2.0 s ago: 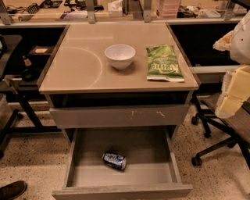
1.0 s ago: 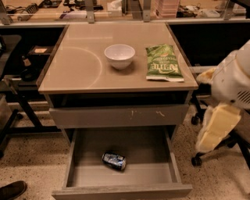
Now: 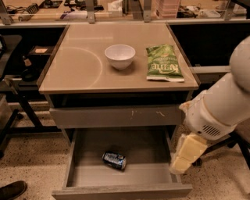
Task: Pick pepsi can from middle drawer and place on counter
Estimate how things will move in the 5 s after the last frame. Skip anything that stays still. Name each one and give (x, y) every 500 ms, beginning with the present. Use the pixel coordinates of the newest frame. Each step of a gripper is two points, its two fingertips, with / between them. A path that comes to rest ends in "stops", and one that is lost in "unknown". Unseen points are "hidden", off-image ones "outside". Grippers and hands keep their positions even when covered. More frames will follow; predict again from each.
robot gripper: (173, 171)/(180, 107) (156, 173)/(171, 118) (149, 171)/(167, 121) (137, 177)/(156, 132) (127, 178)/(148, 137) (122, 177)/(142, 139) (118, 178)/(137, 142) (118, 177)/(137, 143) (115, 178)/(134, 147) (112, 180)/(131, 151) (110, 181)/(129, 153)

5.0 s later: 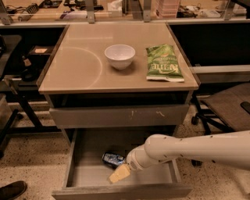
robot gripper: (110, 181)/(129, 153) (109, 180)/(128, 153) (107, 176)/(125, 150) (107, 175)/(124, 150) (107, 173)/(123, 149) (107, 174)/(123, 151) (108, 173)/(121, 152) (110, 169)/(118, 157) stops

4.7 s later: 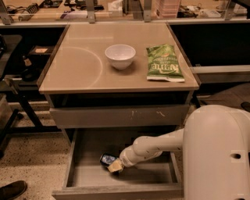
blue pepsi can: (112, 162) (114, 160) (116, 158) (116, 156) (116, 154) (115, 149) (113, 139) (111, 129) (108, 124) (104, 117) (99, 104)
robot gripper: (109, 170)/(116, 159) (111, 168)/(118, 157) (113, 167)/(120, 155) (114, 164)/(121, 152) (114, 163)/(120, 150) (112, 158)/(119, 144) (110, 149)/(117, 134) (108, 140)/(115, 124) (105, 136)/(112, 119) (101, 129)/(108, 111) (97, 116)/(104, 97)

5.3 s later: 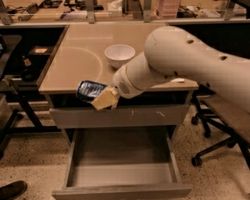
blue pepsi can: (96, 95) (90, 84) (87, 80) (84, 74) (80, 70) (77, 68) (72, 68) (71, 70) (70, 71) (71, 71) (72, 70)
robot gripper: (94, 107)/(102, 88) (87, 96)/(95, 77) (85, 91)/(93, 72) (82, 85)/(89, 67) (78, 79)/(85, 63) (75, 77)/(81, 61) (70, 77)/(76, 61) (68, 78)/(74, 63) (68, 79)/(73, 64) (68, 79)/(73, 63) (69, 78)/(75, 61)

